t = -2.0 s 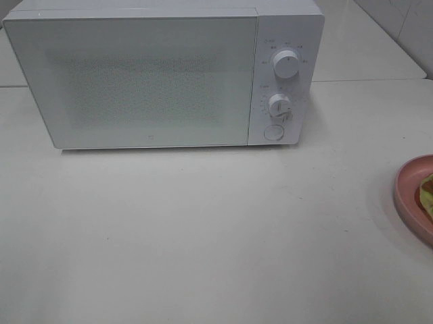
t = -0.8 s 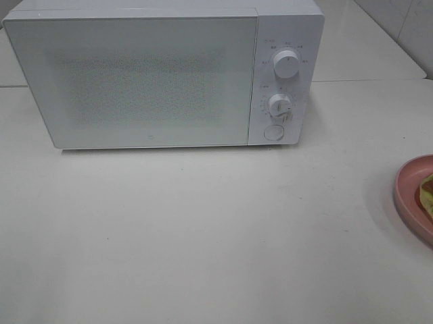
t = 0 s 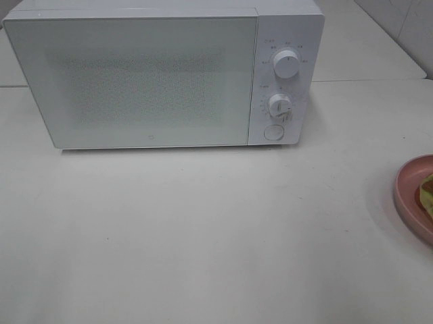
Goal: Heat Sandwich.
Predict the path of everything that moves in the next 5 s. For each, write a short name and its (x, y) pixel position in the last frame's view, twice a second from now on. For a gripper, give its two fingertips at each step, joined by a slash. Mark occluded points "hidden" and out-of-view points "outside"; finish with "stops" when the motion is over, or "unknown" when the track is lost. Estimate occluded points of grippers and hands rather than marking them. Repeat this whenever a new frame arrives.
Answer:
black robot gripper: outside (419, 91)/(424, 82) (397, 85)/(402, 76) (361, 91)/(367, 84) (314, 116)/(319, 110) (297, 130)/(301, 125) (306, 130)/(308, 124) (315, 130)/(315, 123) (306, 140)/(305, 134) (292, 154)/(291, 147) (277, 146)/(275, 140)

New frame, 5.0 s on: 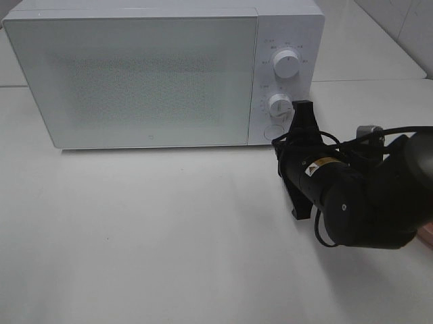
white microwave door: (138, 82) (138, 82) (138, 82) (132, 90) (118, 110) (103, 131) (73, 153) (66, 158) stops
black robot gripper: (277, 146)/(275, 140) (275, 139)/(275, 134) (274, 135)/(274, 130) (272, 135)/(272, 130) (272, 135)/(272, 130) (271, 135)/(271, 130) (271, 134)/(271, 129) (275, 131)/(275, 125) (281, 135)/(280, 130) (269, 155)/(269, 150) (280, 173)/(282, 168)

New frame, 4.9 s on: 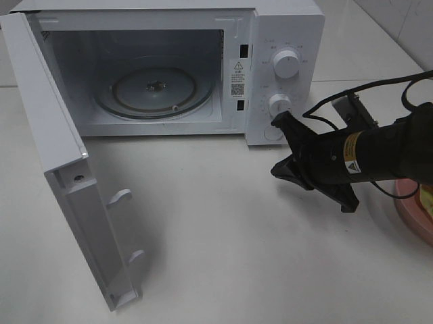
black robot gripper: (272, 173)/(274, 169) (311, 170)/(314, 166) (347, 169)/(351, 166) (365, 183)/(375, 178) (371, 198)/(408, 180) (379, 210)/(426, 187) (379, 225)/(428, 202) (379, 236)/(428, 217) (397, 236)/(418, 223) (407, 232)/(414, 223) (407, 232)/(414, 223)

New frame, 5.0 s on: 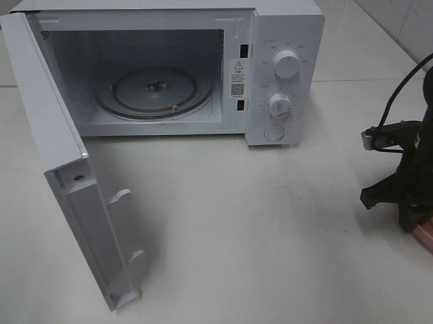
pink plate with sandwich: (432, 205) (432, 202) (432, 199) (432, 200) (430, 203) (408, 206) (376, 204) (339, 197) (295, 187) (254, 181) (243, 170)
black robot gripper: (407, 232)/(414, 223) (408, 229)/(414, 220) (408, 226)/(415, 218) (411, 232)/(416, 222) (409, 238)/(413, 227) (391, 243)/(395, 231) (371, 243)/(374, 231) (350, 236)/(353, 223) (322, 225)/(324, 211) (293, 216)/(297, 203) (283, 202)/(287, 190)

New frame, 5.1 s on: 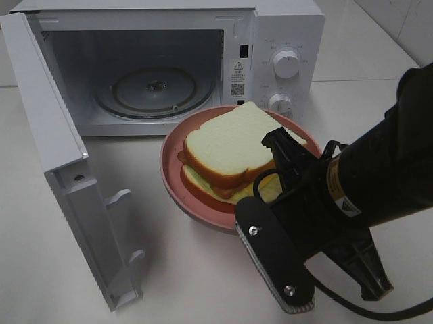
pink plate with sandwich: (242, 167) (235, 156) (221, 153) (203, 144) (182, 131) (171, 124) (163, 117) (158, 106) (152, 95) (152, 87) (157, 85)
black robot gripper: (281, 199)/(286, 187) (274, 187)/(278, 175) (255, 182)/(259, 170) (230, 173)/(234, 161) (202, 159)/(205, 148) (186, 152)/(189, 141) (176, 143)/(179, 133) (169, 132)/(171, 122) (161, 120)/(163, 111) (160, 111)/(161, 103) (165, 109)/(166, 101)

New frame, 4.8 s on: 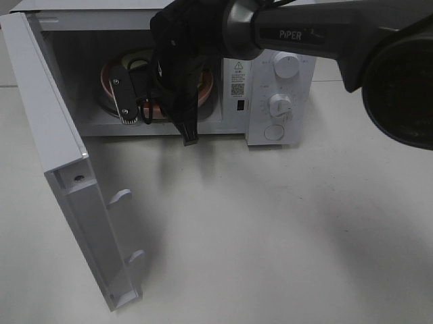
black robot gripper: (166, 108)/(167, 100) (164, 110)/(165, 102) (163, 116)/(163, 99) (163, 124)/(162, 92) (177, 133)/(176, 97) (197, 148)/(196, 104) (217, 164)/(216, 112) (242, 178)/(250, 124) (273, 182)/(293, 128) (347, 210)/(367, 156) (406, 233)/(426, 178)

